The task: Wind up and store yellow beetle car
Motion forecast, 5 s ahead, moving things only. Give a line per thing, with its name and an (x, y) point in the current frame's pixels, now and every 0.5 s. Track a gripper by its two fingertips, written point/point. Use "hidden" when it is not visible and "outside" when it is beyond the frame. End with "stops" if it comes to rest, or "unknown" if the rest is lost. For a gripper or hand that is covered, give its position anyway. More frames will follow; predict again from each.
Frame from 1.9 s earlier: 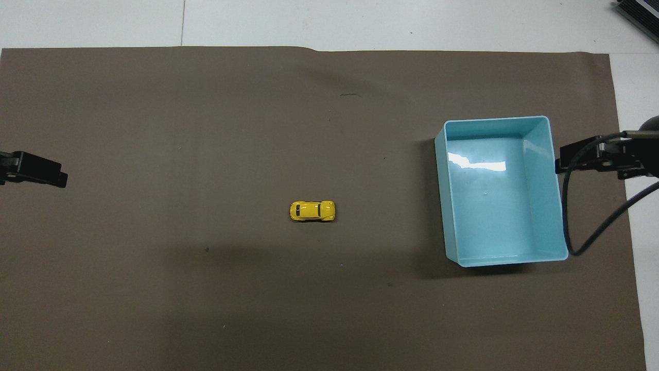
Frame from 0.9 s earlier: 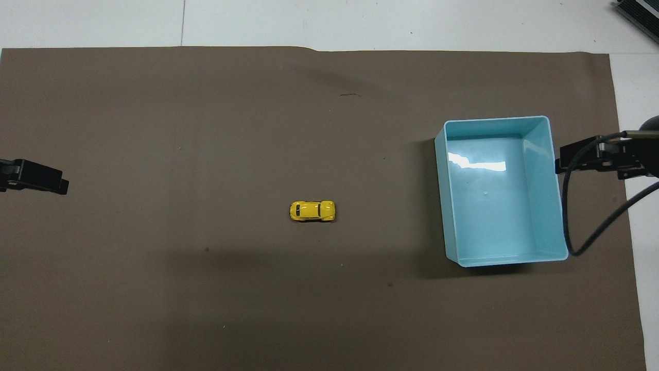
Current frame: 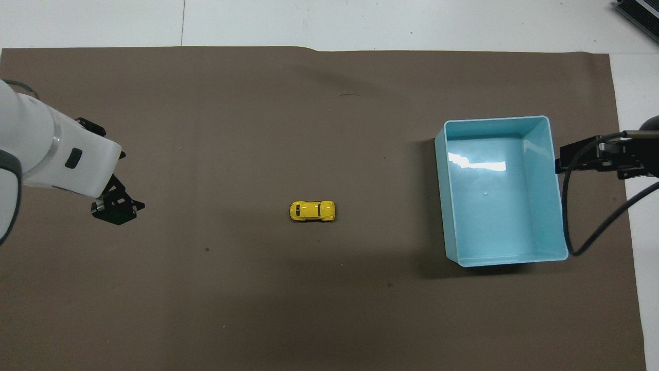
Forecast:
yellow beetle toy car: (313, 211) (313, 211) (313, 211) (313, 211) (313, 211) (312, 209) (311, 208) (304, 206) (281, 204) (264, 203) (261, 203)
robot's left gripper: (137, 205)/(119, 158) (197, 199)/(187, 156) (257, 204)/(250, 165) (295, 216)/(287, 179) (312, 225)/(307, 193) (311, 217)/(308, 199) (310, 217)/(308, 199) (298, 214)/(296, 196) (276, 213)/(274, 196) (261, 212)/(260, 195) (256, 214)/(255, 194)

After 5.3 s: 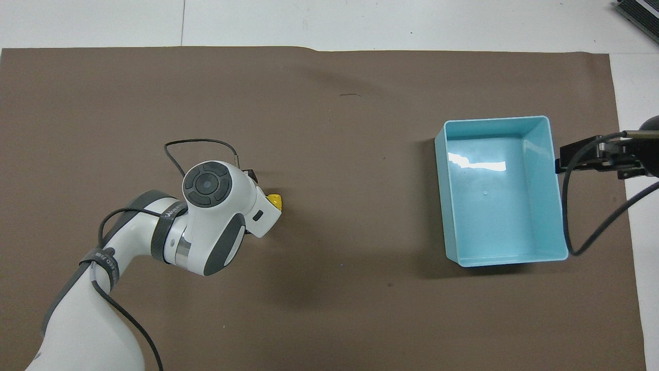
yellow beetle toy car: (259, 203) (318, 201) (413, 194) stops
robot's left gripper: (247, 217)/(244, 185) (227, 203)/(215, 166) (179, 173)/(152, 138) (142, 142)/(93, 130) (58, 138)/(5, 143) (72, 149)/(19, 152) (82, 151)/(29, 153) (78, 154)/(25, 155) (82, 154)/(29, 156) (82, 155)/(28, 156) (58, 170)/(0, 171)
robot's right gripper: (618, 171)/(560, 167) (618, 171)/(560, 167) (618, 171)/(560, 167) (620, 173)/(561, 168) (614, 173)/(556, 173) (590, 170)/(546, 200) (541, 162)/(517, 209) (490, 160)/(482, 207) (452, 166)/(448, 209) (445, 171)/(443, 212) (431, 176)/(429, 213)

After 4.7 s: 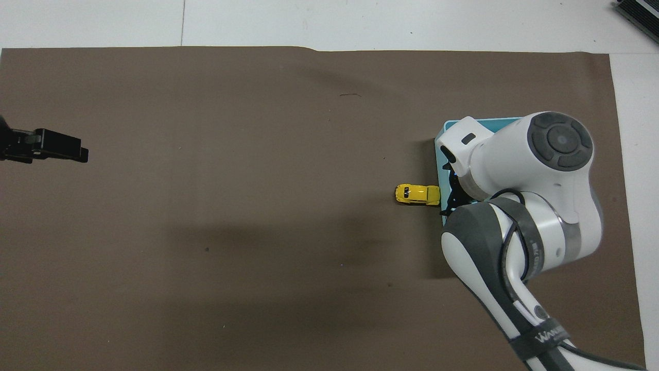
yellow beetle toy car: (418, 194) (418, 194) (418, 194) (417, 193) (408, 188) (410, 184) (442, 183) (486, 183) (500, 187) (491, 194) (486, 199)
robot's left gripper: (80, 155)/(27, 156) (57, 174)/outside (51, 176)/outside stops
robot's right gripper: (440, 175)/(438, 214) (426, 175)/(424, 212) (420, 179)/(420, 210) (421, 186)/(421, 201) (408, 179)/(408, 194) (409, 175)/(409, 191) (443, 174)/(443, 192) (503, 172)/(506, 189) (500, 179)/(503, 195) (490, 188)/(493, 203) (489, 191)/(491, 206)

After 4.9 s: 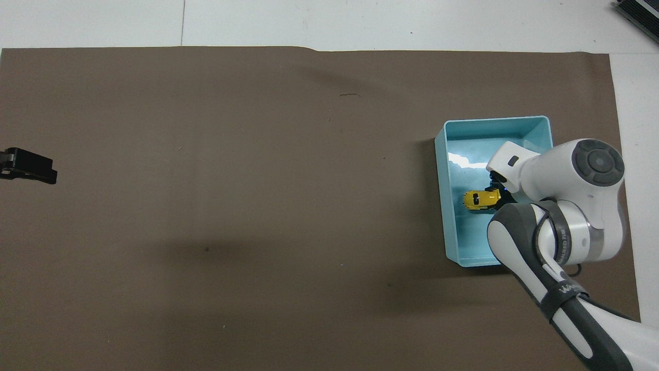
robot's right gripper: (489, 190)/(492, 205) (488, 193)/(491, 208) (488, 193)/(491, 209) (491, 180)/(494, 216) (513, 155)/(510, 195) (527, 143)/(517, 184) (547, 129)/(526, 171) (581, 127)/(547, 165) (594, 133)/(545, 153) (608, 141)/(554, 148) (620, 146)/(565, 152)

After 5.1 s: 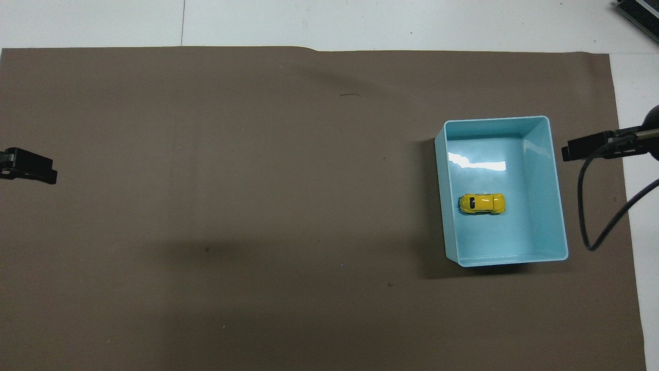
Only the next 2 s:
robot's right gripper: (621, 148)/(567, 153) (626, 153)/(570, 155) (630, 153)/(574, 155) stops

